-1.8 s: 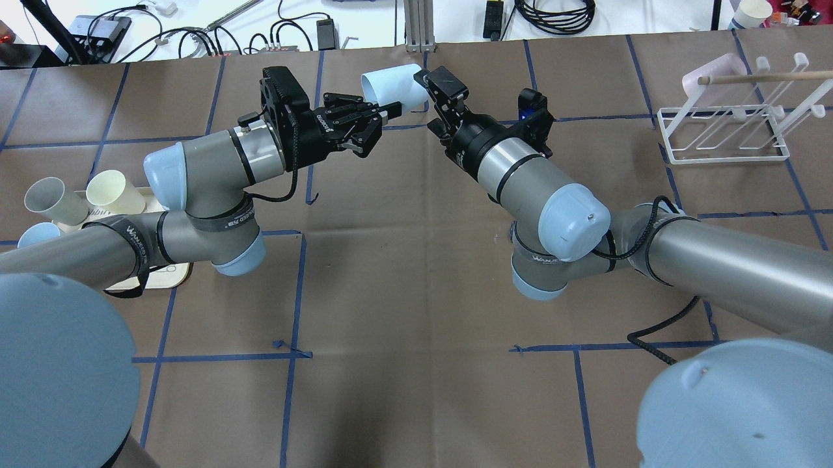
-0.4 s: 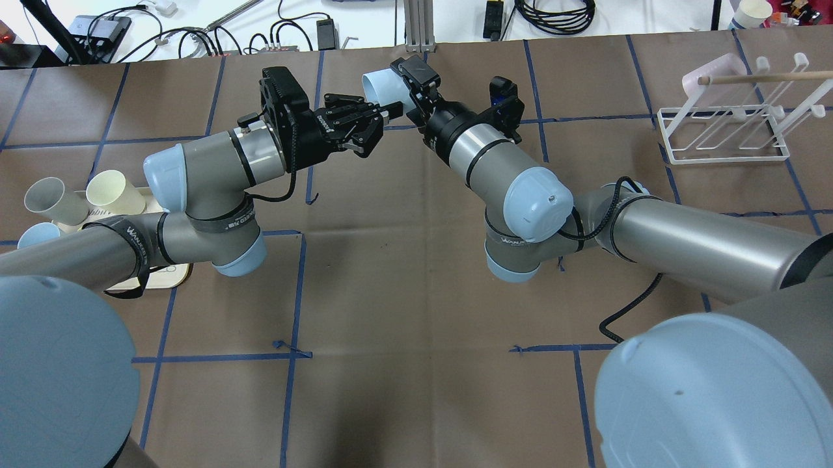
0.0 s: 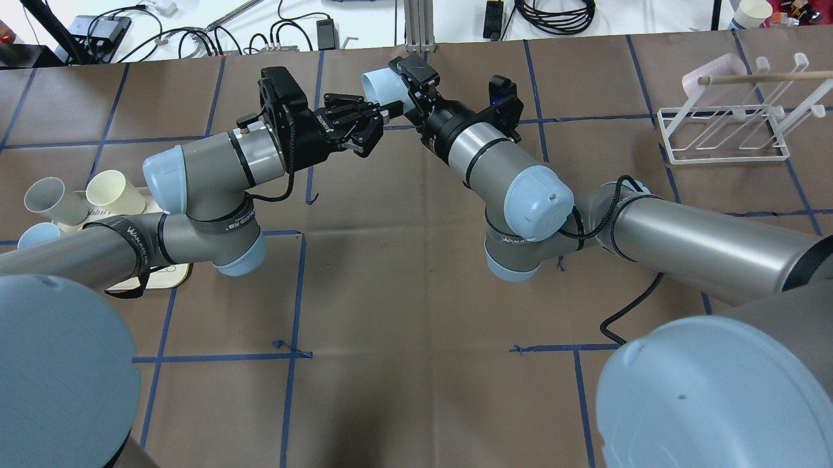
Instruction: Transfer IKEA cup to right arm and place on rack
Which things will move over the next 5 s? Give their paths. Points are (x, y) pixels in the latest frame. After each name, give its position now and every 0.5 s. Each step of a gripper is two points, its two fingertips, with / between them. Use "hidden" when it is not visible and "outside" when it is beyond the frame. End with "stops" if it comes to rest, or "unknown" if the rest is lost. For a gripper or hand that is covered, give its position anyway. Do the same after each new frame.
light blue cup: (394, 88) (394, 88) (392, 86) (391, 85) (397, 83) (419, 76) (443, 70) (514, 65) (639, 57) (738, 50) (802, 41)
robot's left gripper: (401, 104)/(402, 105) (401, 105)/(402, 106) (401, 104)/(402, 105) (397, 99)/(404, 107) (371, 85)/(399, 110) (333, 89)/(363, 111) (285, 94)/(316, 111) (241, 84)/(275, 88) (225, 81)/(265, 72) (230, 89)/(278, 78) (213, 124)/(268, 112)
robot's right gripper: (396, 62)/(408, 108) (396, 59)/(408, 103) (396, 58)/(405, 95) (393, 60)/(402, 94) (393, 60)/(402, 94) (401, 52)/(411, 86) (443, 42)/(462, 68) (511, 43)/(539, 57) (621, 40)/(658, 47) (716, 40)/(763, 41) (791, 37)/outside

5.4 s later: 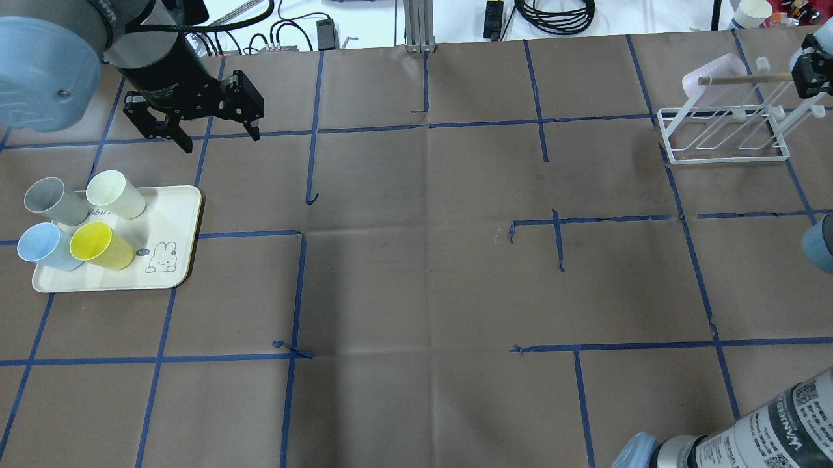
light blue cup: (817, 48) (817, 43) (814, 36) (810, 29) (813, 34) (816, 39) (816, 41) (810, 39) (802, 42) (787, 62) (776, 78)
robot's left gripper: (194, 148)/(255, 137) (185, 159)/(249, 148) (184, 161)/(248, 151) (186, 164)/(250, 154) stops
robot's right gripper: (811, 37)/outside (814, 23)/outside (814, 12)/outside (806, 13)/outside (813, 25)/outside (816, 28)/outside (815, 26)/outside (802, 29)/outside (797, 32)/outside (794, 34)/(831, 24) (790, 37)/outside

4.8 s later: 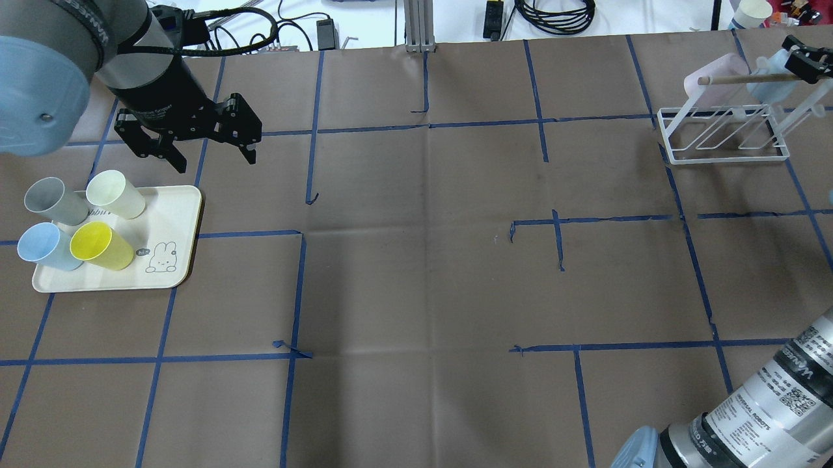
robot's right gripper: (789, 39)/outside (798, 28)/outside (820, 1)/outside outside (832, 25)/outside (780, 62)/outside (708, 76)/(768, 77) (627, 93)/(697, 88) (561, 119)/(630, 107) (547, 131)/(615, 122) (565, 143)/(633, 136)

